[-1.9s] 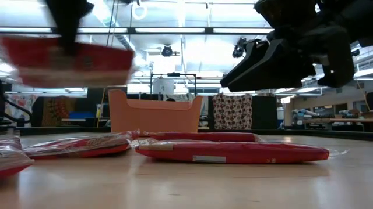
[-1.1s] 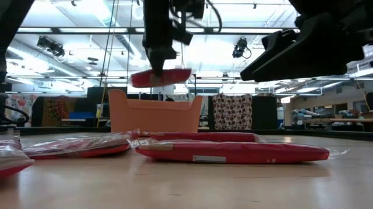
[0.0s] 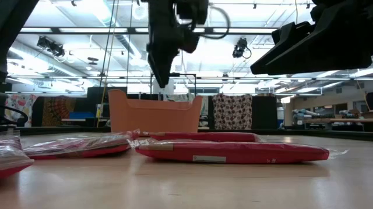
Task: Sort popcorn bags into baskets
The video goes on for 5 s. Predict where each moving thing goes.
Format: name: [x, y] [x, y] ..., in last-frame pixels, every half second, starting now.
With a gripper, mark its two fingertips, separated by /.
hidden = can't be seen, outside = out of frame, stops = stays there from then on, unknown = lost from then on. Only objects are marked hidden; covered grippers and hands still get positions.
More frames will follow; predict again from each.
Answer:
red popcorn bag: [8, 157] [8, 157] [8, 157] [8, 157] [8, 157] [12, 150] [17, 142] [60, 125] [103, 107] [122, 105] [126, 104]
robot's left gripper: [164, 89]/[167, 87] [126, 64]/[122, 49] outside outside outside outside outside outside [67, 95]/[67, 95] [100, 99]/[100, 99] [110, 99]/[110, 99]
robot's right gripper: [266, 70]/[253, 70] [262, 72]/[249, 71] [244, 52]/[235, 51] [232, 57]/[225, 56] [233, 56]/[225, 55] [233, 52]/[225, 53] [233, 53]/[225, 53] [247, 59]/[235, 61] [263, 66]/[247, 67] [213, 79]/[204, 65] [173, 91]/[170, 80]

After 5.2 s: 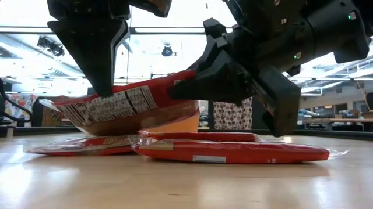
red popcorn bag: [125, 104] [131, 103] [140, 81] [144, 64] [154, 61] [166, 80] [159, 98] [155, 105] stops
robot's left gripper: [112, 99]/[112, 99] [129, 94]/[130, 99] [126, 94]/[124, 99] [118, 95]/[118, 96] [150, 69]/[151, 71] [152, 82]/[153, 83] [147, 103]/[148, 104] [154, 93]/[155, 98] [185, 90]/[183, 91] [204, 103]/[206, 111] [203, 126]/[203, 139]
robot's right gripper: [171, 92]/[170, 88] [171, 91]/[171, 89] [176, 55]/[176, 55] [204, 59]/[203, 54] [256, 66]/[251, 67] [279, 53]/[268, 61] [306, 43]/[288, 54] [307, 47]/[288, 58] [309, 45]/[290, 57] [309, 40]/[290, 53] [309, 44]/[290, 57]

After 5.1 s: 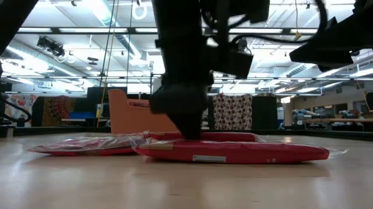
red popcorn bag: [200, 138] [196, 134] [181, 60] [150, 95] [152, 103] [152, 103] [152, 103] [152, 103] [152, 103] hidden [152, 103]
red popcorn bag: [232, 152] [232, 153] [232, 153] [232, 153] [232, 153] [232, 153] [232, 153] [232, 153] [232, 153] [222, 152] [212, 142]
robot's left gripper: [200, 131]/[199, 145] [186, 137]/[186, 138] [173, 59]/[174, 60] [145, 92]/[146, 92] [145, 97]/[147, 100] [168, 89]/[173, 87] [184, 103]/[197, 97] [236, 107]/[259, 100] [243, 109]/[252, 117] [209, 145]/[207, 163] [197, 147]/[197, 147]
robot's right gripper: [310, 45]/[291, 57] [310, 46]/[291, 58] [310, 46]/[291, 58] [330, 36]/[303, 53] [329, 42]/[303, 56] [329, 43]/[304, 58] [328, 42]/[304, 57] [319, 49]/[298, 62] [321, 51]/[299, 64] stops

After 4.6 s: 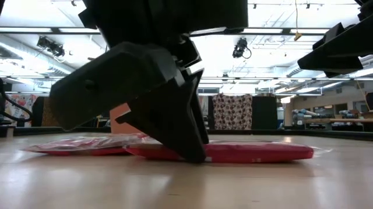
red popcorn bag: [220, 152] [210, 140] [180, 56] [159, 64] [153, 84] [149, 99] stops
red popcorn bag: [86, 145] [86, 145] [86, 145] [86, 145] [86, 145] [86, 145] [86, 145] [86, 145] [86, 143] [91, 142] [100, 143]
robot's left gripper: [204, 146]/[202, 163] [195, 137]/[196, 138] [174, 51]/[174, 51] [158, 58]/[158, 58] [152, 93]/[152, 93] [153, 89]/[156, 88] [145, 95]/[152, 94] [133, 120]/[149, 120] [125, 144]/[141, 148] [121, 146]/[123, 149] [128, 117]/[126, 118]

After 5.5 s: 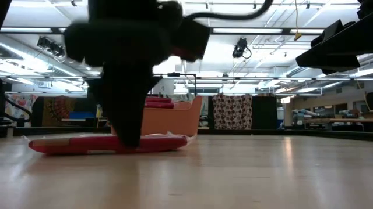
red popcorn bag: [108, 145] [98, 144] [94, 144] [85, 142] [96, 111] [121, 100] [147, 88] [156, 87] [153, 91] [150, 96] [149, 98]
robot's left gripper: [134, 137]/[136, 148] [126, 125]/[123, 134] [119, 135]/[118, 147] [98, 146]/[95, 156] [102, 113]/[102, 113] [141, 56]/[141, 56] [161, 68]/[161, 68] [154, 83]/[154, 83] [148, 99]/[149, 99] [152, 88]/[153, 88] [165, 81]/[166, 80]
robot's right gripper: [320, 50]/[297, 62] [320, 49]/[297, 62] [320, 49]/[297, 62] [320, 49]/[297, 61] [320, 49]/[297, 61] [320, 49]/[297, 61] [320, 50]/[297, 62] [318, 60]/[296, 69] [317, 61]/[296, 69] [325, 55]/[304, 65] [341, 57]/[322, 66]

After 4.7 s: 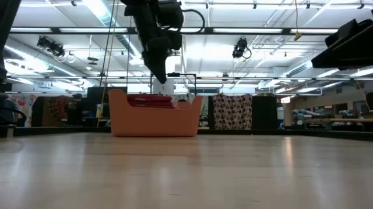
robot's left gripper: [164, 84]/[166, 83] [168, 74]/[169, 73] [161, 57]/[162, 55] [141, 53]/[141, 51] [115, 36]/[115, 36] [88, 34]/[87, 34] [68, 24]/[68, 23] outside outside stops
robot's right gripper: [330, 55]/[311, 63] [337, 54]/[322, 64] [330, 46]/[320, 57] [328, 7]/[316, 20] [310, 10]/[302, 21] [296, 27]/[293, 35] stops

